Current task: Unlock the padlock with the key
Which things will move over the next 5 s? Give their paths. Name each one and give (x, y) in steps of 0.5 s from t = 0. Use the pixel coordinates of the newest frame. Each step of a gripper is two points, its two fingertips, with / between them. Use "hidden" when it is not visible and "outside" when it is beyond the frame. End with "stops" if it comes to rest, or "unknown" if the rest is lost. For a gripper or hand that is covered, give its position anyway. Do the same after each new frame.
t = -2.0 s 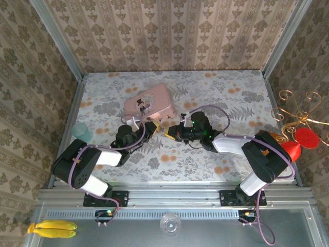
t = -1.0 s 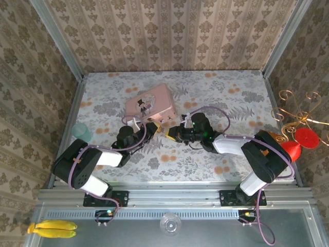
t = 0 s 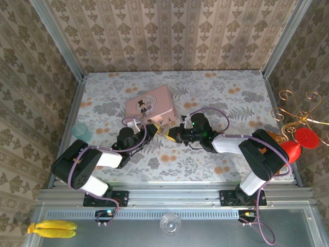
pink tin box: (152, 107) (153, 107) (154, 107) (155, 108) (155, 111) (154, 118) (152, 121) (152, 122) stops
small brass padlock: (161, 129) (162, 129) (163, 129) (164, 129) (162, 131) (157, 136) (152, 140) (154, 141) stops
small metal key: (165, 135) (165, 134) (166, 133) hidden hidden (159, 142) (155, 145) (156, 147) (157, 147) (157, 147) hidden
robot's left gripper: (159, 127)/(159, 126) (159, 126)/(160, 125) (161, 125)/(162, 124) (162, 125)/(162, 124) (163, 125)/(163, 125) (156, 131)/(156, 130) (151, 136)/(152, 135) (153, 138)/(154, 137) stops
robot's right gripper: (166, 135)/(166, 135) (165, 134)/(166, 134) (166, 131)/(166, 131) (166, 131)/(167, 131) (167, 131)/(168, 132) (168, 137)/(173, 139) (166, 150)/(172, 146) (160, 154)/(165, 148) (159, 151)/(164, 145) (160, 148)/(163, 144) (160, 148)/(163, 144)

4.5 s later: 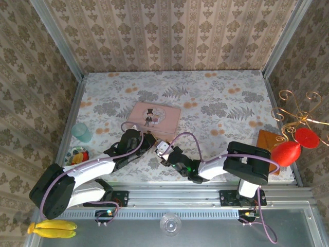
pink tin box: (153, 122) (154, 122) (155, 122) (156, 121) (157, 120) (157, 120) (157, 120) (157, 120) (158, 119) (160, 118) (161, 116)
small brass padlock: (155, 142) (156, 142) (156, 142) (159, 142) (160, 141) (160, 141) (160, 141) (160, 141) (161, 141) (164, 140) (166, 140)
small metal key: (157, 147) hidden hidden hidden hidden hidden hidden hidden hidden hidden (169, 146)
robot's left gripper: (154, 139)/(155, 138) (155, 139)/(156, 139) (157, 140)/(158, 139) (158, 140)/(159, 139) (161, 137)/(162, 137) (160, 135)/(161, 134) (160, 135)/(161, 135) (160, 136)/(161, 135) (160, 136)/(161, 135) (164, 136)/(165, 135) (163, 137)/(168, 134)
robot's right gripper: (160, 148)/(163, 144) (159, 148)/(163, 144) (160, 147)/(163, 144) (160, 147)/(163, 145) (164, 151)/(170, 146) (162, 147)/(167, 142) (163, 146)/(166, 143) (163, 144)/(165, 142) (164, 144)/(165, 143) (168, 144)/(168, 144) (169, 145)/(170, 145)

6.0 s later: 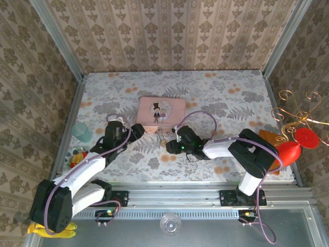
pink tin box: (161, 115) (161, 115) (161, 115) (161, 115) (163, 114) (165, 113) (166, 111) (166, 111) (166, 110) (167, 109) (168, 108)
small brass padlock: (162, 140) (162, 140) (161, 140) (161, 140) (166, 139) (172, 136) (177, 132) (178, 132) (180, 129) (181, 126) (182, 123)
robot's left gripper: (134, 132)/(142, 127) (128, 128)/(137, 124) (131, 123)/(140, 119) (134, 119)/(143, 116) (135, 119)/(145, 117) (142, 126)/(153, 124) (145, 129)/(155, 127) (139, 126)/(149, 123) (145, 123)/(154, 119) (153, 125)/(162, 122) (156, 124)/(163, 121)
robot's right gripper: (167, 146)/(173, 145) (163, 140)/(168, 138) (161, 144)/(166, 143) (162, 144)/(164, 143) (167, 142)/(168, 141) (176, 138)/(177, 137) (182, 133)/(183, 133) (179, 135)/(180, 135) (181, 133)/(182, 133) (182, 130)/(183, 130) (181, 126)/(182, 127)

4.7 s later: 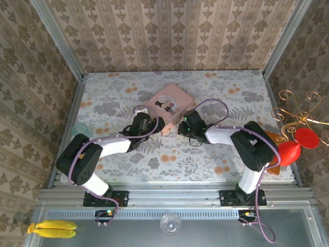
small brass padlock: (181, 125) (182, 122) (184, 115) (186, 114) (188, 113) (190, 122) (192, 133) (190, 141) (187, 148) (186, 151) (187, 152)
robot's left gripper: (154, 124)/(162, 121) (156, 124)/(164, 121) (157, 124)/(165, 121) (158, 123)/(165, 121) (149, 125)/(160, 123) (130, 129)/(143, 131) (129, 137)/(141, 141) (130, 138)/(141, 142) (129, 138)/(141, 142) (128, 137)/(140, 140) (118, 129)/(132, 130)
robot's right gripper: (181, 128)/(182, 129) (181, 124)/(182, 125) (183, 116)/(184, 116) (187, 114)/(188, 115) (189, 115)/(190, 115) (184, 125)/(186, 125) (191, 140)/(193, 140) (190, 146)/(191, 146) (185, 156)/(187, 155) (184, 156)/(190, 154) (185, 138)/(193, 135)

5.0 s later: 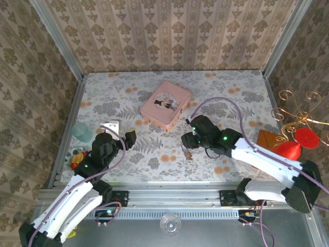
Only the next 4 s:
robot's left gripper: (118, 129)/(133, 130) (108, 123)/(124, 123) (102, 116)/(124, 117) (100, 116)/(120, 118) (98, 121)/(117, 122) (98, 119)/(117, 120) (102, 117)/(120, 118) (99, 116)/(117, 116) (99, 117)/(117, 117)
robot's right gripper: (185, 139)/(193, 135) (185, 122)/(198, 115) (193, 111)/(209, 105) (204, 106)/(221, 102) (214, 111)/(231, 109) (219, 114)/(236, 113) stops

